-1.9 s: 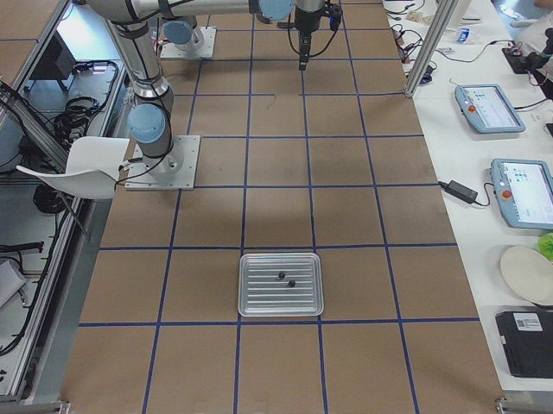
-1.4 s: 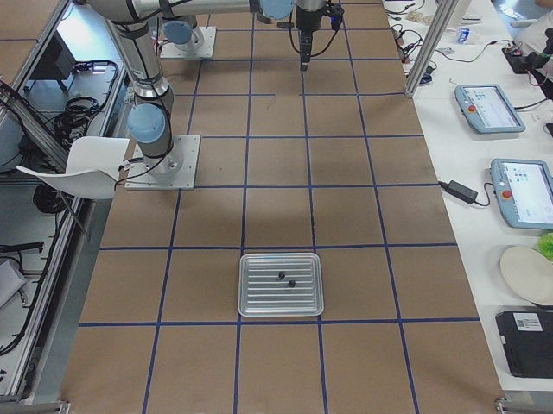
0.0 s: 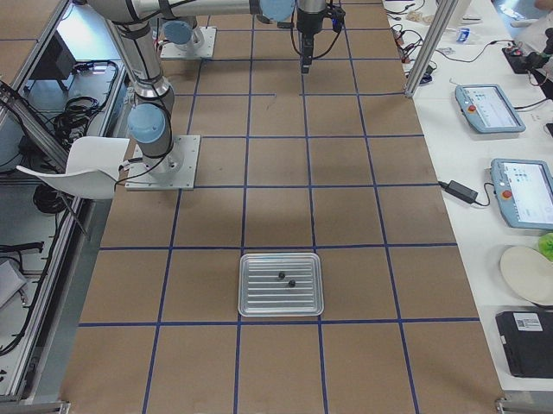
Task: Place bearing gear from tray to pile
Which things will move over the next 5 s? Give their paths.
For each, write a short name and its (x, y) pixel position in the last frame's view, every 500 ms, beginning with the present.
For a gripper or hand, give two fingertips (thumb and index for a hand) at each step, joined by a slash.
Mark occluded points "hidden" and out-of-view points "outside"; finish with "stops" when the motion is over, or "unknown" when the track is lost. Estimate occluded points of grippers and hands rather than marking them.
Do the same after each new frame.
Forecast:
small black bearing gear: (292, 283) (292, 283) (292, 283) (292, 283) (292, 283) (292, 283) (292, 283) (292, 283) (292, 283) (306, 243) (325, 186)
robot's right gripper: (306, 60)/(307, 77) (314, 110)/(318, 131) (314, 185)/(323, 209) (299, 251)/(307, 278) (296, 269)/(302, 295) (293, 268)/(298, 293) (291, 271)/(295, 294) (290, 276)/(293, 290) (292, 281)/(293, 288) (301, 264)/(302, 271) (323, 188)/(324, 194)

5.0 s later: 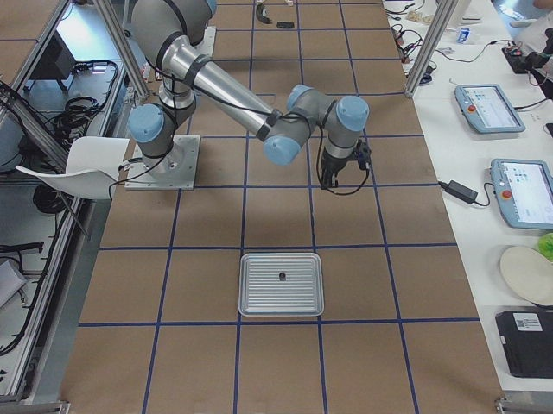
small black bearing gear: (325, 186) hidden hidden hidden hidden (295, 88) hidden (295, 88) stops
robot's left gripper: outside outside outside outside outside outside/(293, 10) (301, 27)/(301, 39) (301, 56)/(300, 68) (300, 70)/(298, 82) (297, 76)/(296, 87) (298, 80)/(297, 89)
robot's right gripper: (323, 190)/(323, 196) (317, 120)/(316, 125) (301, 81)/(299, 85) (296, 76)/(294, 80) (304, 68)/(297, 82) (320, 79)/(315, 95) (323, 130)/(325, 150) (310, 190)/(319, 214) (295, 243)/(307, 267) (287, 265)/(299, 287) (283, 266)/(293, 285)

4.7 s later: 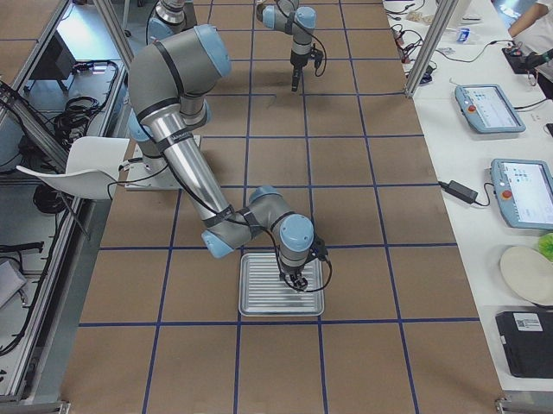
small black bearing gear: (295, 88) (296, 85) (298, 81) (303, 59) (309, 19) hidden hidden hidden hidden hidden hidden
small black bearing gear: (282, 275) (282, 275) (282, 275) (289, 262) (305, 229) (303, 174) (294, 125) (289, 94) stops
robot's left gripper: (297, 78)/(295, 88) (298, 82)/(297, 88) (299, 80)/(298, 84) (308, 49)/(307, 52) (310, 14)/(310, 18) (300, 2)/(300, 4) (289, 2)/(289, 4) (286, 8)/(286, 11) (286, 11)/(285, 13) (288, 7)/(287, 14) (302, 6)/(303, 16)
robot's right gripper: (285, 266)/(296, 286) (283, 268)/(291, 283) (282, 272)/(286, 281) (283, 270)/(286, 277) (305, 223)/(308, 229) (317, 158)/(319, 163) (305, 112)/(306, 116) (290, 90)/(288, 94) (294, 84)/(291, 91) (309, 59)/(304, 74) (310, 51)/(308, 67)

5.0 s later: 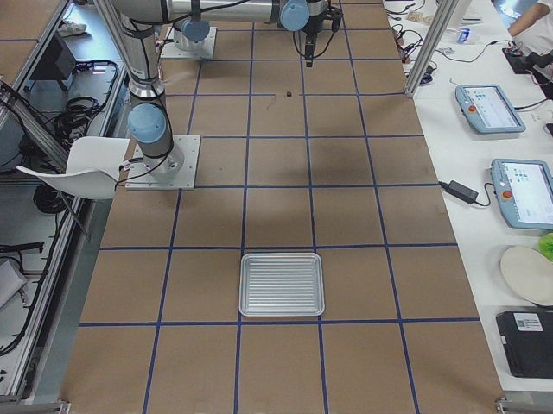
robot's left gripper: (302, 6)/(302, 15) (309, 25)/(308, 36) (300, 52)/(297, 63) (296, 69)/(293, 81) (294, 81)/(291, 92) (293, 85)/(290, 94) (293, 87)/(291, 94) (295, 87)/(294, 90) (309, 59)/(309, 62) (316, 18)/(316, 21) outside

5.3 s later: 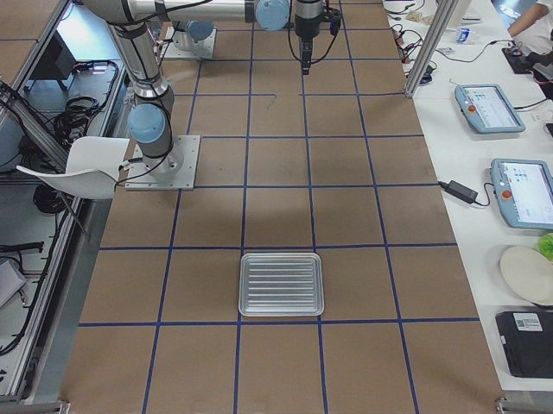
hand on the left: outside outside outside outside (78, 37)/(73, 43) (82, 42)/(78, 48) (89, 50)/(86, 57) (93, 55)/(92, 63) outside outside outside
robot's left gripper: outside (290, 0)/(289, 2) (286, 6)/(286, 8) (284, 8)/(284, 10) (284, 9)/(284, 11) (284, 6)/(284, 11) outside/(288, 4) outside outside outside outside

